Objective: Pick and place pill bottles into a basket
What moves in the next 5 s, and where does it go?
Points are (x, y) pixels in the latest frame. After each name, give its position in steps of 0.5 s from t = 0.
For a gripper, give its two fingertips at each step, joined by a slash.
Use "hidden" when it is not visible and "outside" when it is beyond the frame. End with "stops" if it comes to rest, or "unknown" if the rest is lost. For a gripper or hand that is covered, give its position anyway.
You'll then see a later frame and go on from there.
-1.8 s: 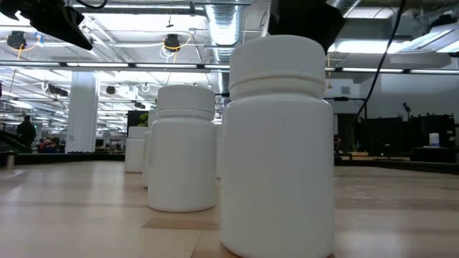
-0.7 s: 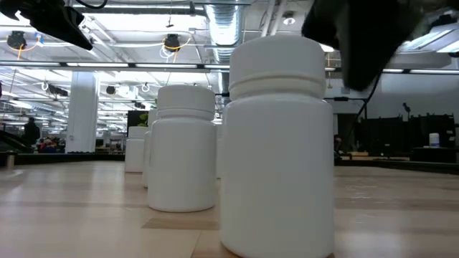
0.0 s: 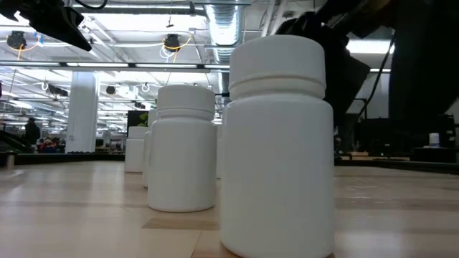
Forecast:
white pill bottle: (277, 148) (275, 148) (272, 148) (269, 148) (268, 127) (270, 75) (271, 23) (258, 29) (235, 75) (222, 105) (213, 126)
robot's right gripper: (405, 122)/(319, 142) (375, 84)/(287, 120) (313, 65)/(253, 104) (310, 65)/(253, 103) (297, 72)/(260, 98) (340, 23)/(291, 64) outside (246, 0)/(239, 13) (228, 56)/(227, 61) (221, 97)/(219, 100) (206, 117)/(204, 119)

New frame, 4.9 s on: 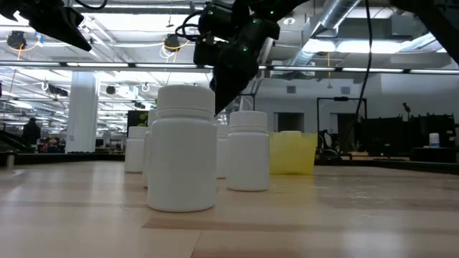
robot's right gripper: (210, 114)/(208, 117) (205, 126)/(203, 128) (206, 127)/(203, 129) (206, 131)/(202, 132) (206, 131)/(203, 132) (219, 138)/(214, 137) (241, 110)/(235, 111) (258, 47)/(252, 54) (297, 3)/(287, 18) outside/(332, 27) (352, 74)/(332, 97)

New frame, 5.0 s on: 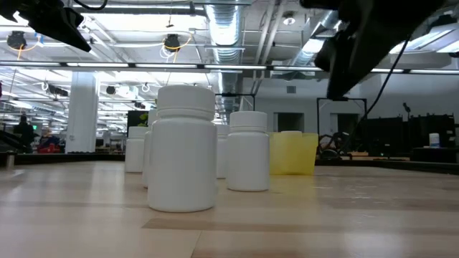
white pill bottle: (248, 151) (248, 151) (248, 151) (248, 151) (248, 151) (248, 151) (248, 151) (248, 151) (248, 151) (249, 131) (246, 81)
robot's right gripper: (352, 74)/(332, 97) (306, 88)/(293, 100) (292, 122)/(280, 128) (291, 126)/(275, 131) (291, 116)/(270, 124) (282, 117)/(262, 124) (274, 125)/(254, 130) (260, 117)/(242, 123) (255, 118)/(244, 122) (257, 112)/(247, 118) (251, 40)/(245, 51)

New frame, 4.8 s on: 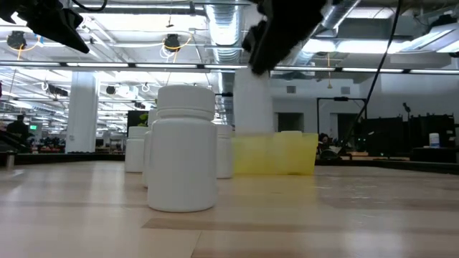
white pill bottle: (253, 102) (236, 50) (231, 82) (234, 117) (230, 145) (230, 149) stops
robot's right gripper: (256, 72)/(248, 81) (239, 27)/(235, 36) (231, 65)/(230, 68) (233, 102)/(232, 104) (227, 128)/(225, 128) (229, 131)/(227, 131) (230, 131)/(226, 131) (241, 124)/(236, 124) (276, 31)/(269, 43) outside/(308, 6) (318, 25)/(304, 61)

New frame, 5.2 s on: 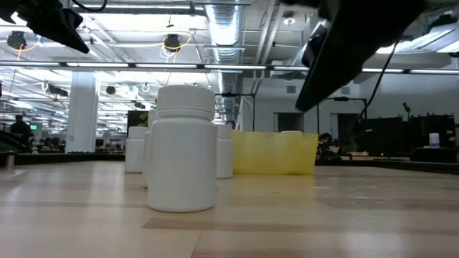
white pill bottle: (219, 151) (219, 151) (219, 151) (219, 151) (213, 151) (210, 151) (210, 151) (213, 146) (221, 91) (226, 72) (225, 102)
robot's right gripper: (311, 91)/(300, 107) (258, 124)/(262, 128) (246, 128)/(245, 131) (239, 128)/(238, 131) (223, 138)/(223, 139) (212, 137)/(214, 137) (208, 133)/(210, 134) (210, 129)/(212, 130) (219, 72)/(221, 79) (226, 56)/(228, 62) (222, 87)/(225, 90)

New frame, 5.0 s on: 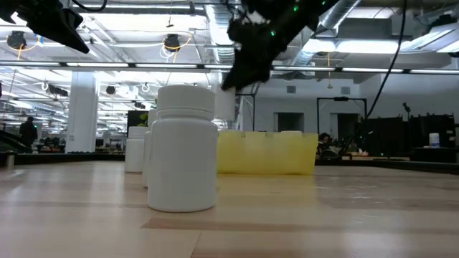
white pill bottle: (225, 102) (218, 136) hidden hidden hidden hidden hidden hidden hidden hidden hidden
robot's right gripper: (222, 87)/(225, 90) (212, 123)/(216, 124) (213, 131)/(216, 131) (217, 137)/(220, 137) (218, 137)/(220, 136) (217, 137)/(219, 135) (223, 140)/(224, 138) (228, 139)/(229, 137) (237, 118)/(236, 117) (274, 28)/(276, 41) (351, 5)/(339, 24)

